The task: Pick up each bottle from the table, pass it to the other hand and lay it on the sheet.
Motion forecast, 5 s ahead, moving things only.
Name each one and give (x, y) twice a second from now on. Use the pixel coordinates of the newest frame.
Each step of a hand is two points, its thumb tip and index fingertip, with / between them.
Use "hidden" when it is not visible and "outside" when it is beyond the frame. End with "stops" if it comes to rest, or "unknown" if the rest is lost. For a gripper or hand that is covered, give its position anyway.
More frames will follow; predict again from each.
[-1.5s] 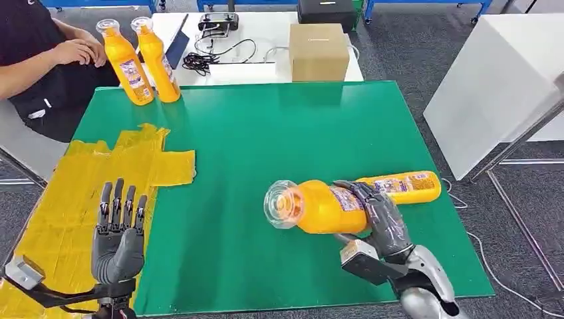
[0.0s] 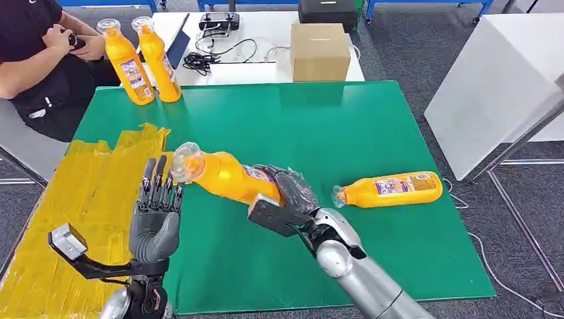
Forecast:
orange bottle with clear cap: (231, 178) (208, 196) (186, 214) (178, 229) (177, 232) (177, 233) (179, 233) (180, 230) (162, 217) (111, 199) (104, 209)
left robot hand: (174, 214)/(151, 159) (171, 214)/(145, 159) (168, 214)/(139, 159) (162, 224)/(133, 193) (160, 226)/(131, 204) (159, 224)/(131, 203) (159, 223)/(131, 202) (159, 222)/(128, 200) (163, 211)/(128, 193) (153, 208)/(143, 183) (152, 225)/(155, 196)
right robot hand: (259, 203)/(253, 167) (239, 218)/(232, 182) (218, 233)/(212, 197) (208, 249)/(202, 212) (207, 253)/(202, 215) (207, 253)/(201, 215) (212, 258)/(204, 212) (224, 266)/(216, 206) (235, 260)/(231, 202) (256, 251)/(250, 190) (261, 243)/(256, 182)
human hand on the left: (65, 31)/(73, 38) (65, 28)/(73, 34) (64, 24)/(72, 30) (80, 31)/(88, 42) (76, 27)/(87, 37) (84, 19)/(94, 28) (97, 19)/(106, 25) (113, 35)/(124, 39) (130, 60)/(143, 67) stops
human hand on the right: (78, 38)/(72, 51) (77, 36)/(69, 49) (77, 34)/(67, 46) (84, 36)/(76, 53) (85, 37)/(79, 56) outside outside (112, 12)/(123, 19) (129, 38)/(140, 47) outside outside

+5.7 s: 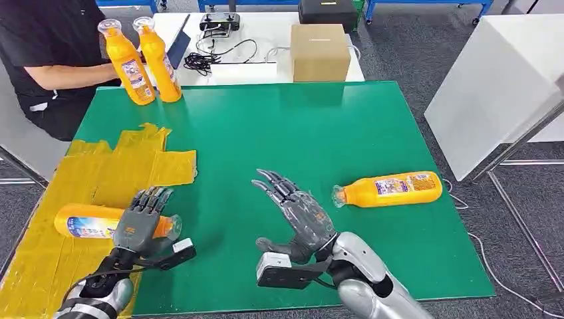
orange bottle with clear cap: (115, 223) (116, 221) (116, 221) (111, 207) (107, 172) (107, 128) (107, 84) (107, 66) stops
left robot hand: (171, 239)/(171, 189) (190, 242)/(182, 200) (190, 240)/(181, 197) (76, 239)/(97, 176) (10, 238)/(48, 162) (27, 236)/(60, 162) (44, 234)/(73, 162) (61, 227)/(93, 157) (74, 212)/(106, 146) (81, 203)/(109, 137) (84, 195)/(113, 131)
right robot hand: (256, 242)/(251, 182) (254, 244)/(248, 183) (253, 245)/(248, 183) (322, 254)/(330, 196) (381, 257)/(398, 203) (401, 254)/(420, 200) (421, 251)/(442, 198) (445, 240)/(476, 196) (421, 211)/(456, 171) (408, 196)/(429, 158) (405, 196)/(421, 162)
human hand on the left: (130, 64)/(143, 69) (88, 138)/(93, 131) (92, 184)/(88, 193) (87, 190)/(82, 208) (90, 164)/(89, 181) (101, 132)/(106, 147) (113, 101)/(123, 113) (95, 73)/(105, 88) outside outside outside
human hand on the right: outside (107, 51)/(115, 58) (110, 51)/(120, 58) (112, 52)/(122, 59) (108, 52)/(118, 59) (103, 52)/(111, 60) (97, 51)/(105, 60) (92, 55)/(99, 64) (78, 59)/(90, 72) stops

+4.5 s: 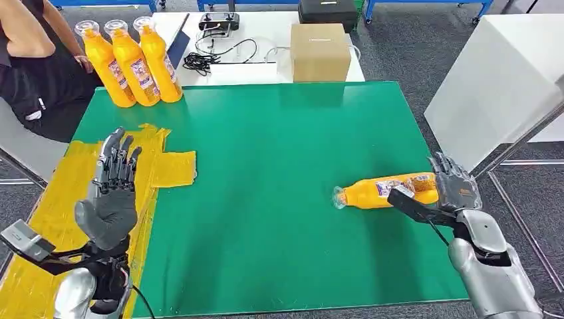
orange bottle with clear cap: (389, 190) (387, 189) (385, 189) (383, 188) (338, 180) (293, 173) (258, 164) (239, 153) (210, 150) (186, 155) (161, 186)
left robot hand: (81, 203)/(109, 137) (84, 195)/(113, 131) (88, 187)/(116, 125) (91, 180)/(120, 120) (110, 190)/(118, 130) (129, 200)/(116, 140) (148, 204)/(121, 143) (167, 199)/(133, 136) (182, 197)/(142, 139) (180, 193)/(139, 134) (170, 196)/(126, 134)
right robot hand: (408, 196)/(429, 158) (405, 196)/(421, 162) (402, 197)/(413, 167) (398, 197)/(405, 172) (359, 197)/(362, 160) (319, 197)/(319, 148) (288, 192)/(286, 140) (270, 181)/(267, 138) (244, 175)/(241, 137) (224, 179)/(222, 140) (198, 213)/(199, 171)
human hand on the left: outside outside outside outside outside outside (70, 29)/(70, 25) (85, 85)/(89, 88) (91, 108)/(97, 114) stops

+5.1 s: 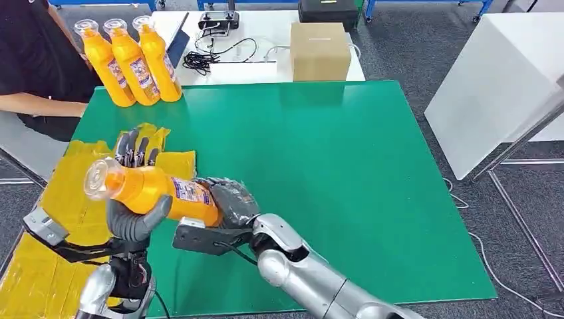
orange bottle with clear cap: (155, 193) (154, 197) (154, 200) (151, 218) (153, 228) (159, 230) (166, 231) (165, 229) (170, 228) (175, 228) (175, 227)
left robot hand: (167, 197)/(123, 135) (164, 200)/(121, 138) (165, 203)/(125, 163) (131, 225)/(118, 183) (123, 235)/(122, 190) (128, 236)/(139, 183) (135, 236)/(159, 172) (127, 232)/(159, 171) (141, 230)/(152, 182) (160, 230)/(149, 195) (163, 228)/(155, 199)
right robot hand: (192, 221)/(194, 179) (189, 229)/(189, 185) (189, 232)/(190, 189) (189, 246)/(186, 201) (192, 255)/(187, 211) (194, 256)/(191, 213) (197, 256)/(195, 214) (197, 254)/(195, 212) (200, 254)/(197, 212) stops

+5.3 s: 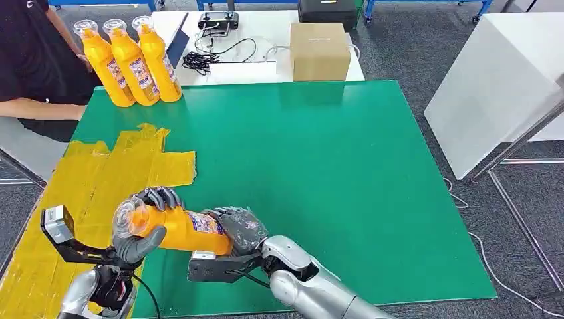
orange bottle with clear cap: (175, 227) (174, 227) (172, 227) (162, 230) (152, 221) (78, 182) (106, 200) (123, 220) (123, 225) (128, 227) (141, 237)
left robot hand: (163, 228)/(155, 199) (163, 226)/(152, 198) (162, 223)/(149, 197) (155, 225)/(141, 201) (160, 217)/(141, 196) (132, 207)/(126, 167) (155, 221)/(162, 186) (165, 236)/(169, 205) (178, 238)/(179, 189) (178, 223)/(166, 175) (145, 190)/(115, 137)
right robot hand: (202, 252)/(200, 211) (211, 251)/(210, 202) (219, 250)/(221, 192) (251, 248)/(254, 177) (265, 248)/(270, 175) (275, 245)/(280, 174) (268, 236)/(271, 166) (264, 237)/(266, 167) stops
human hand on the left: (92, 108)/(98, 114) (92, 108)/(98, 114) (92, 108)/(98, 114) (92, 108)/(98, 114) (92, 108)/(98, 114) (92, 108)/(98, 114) (92, 108)/(98, 114) (92, 108)/(98, 114) (90, 100)/(97, 108) (59, 106)/(69, 112) (95, 171)/(98, 186)

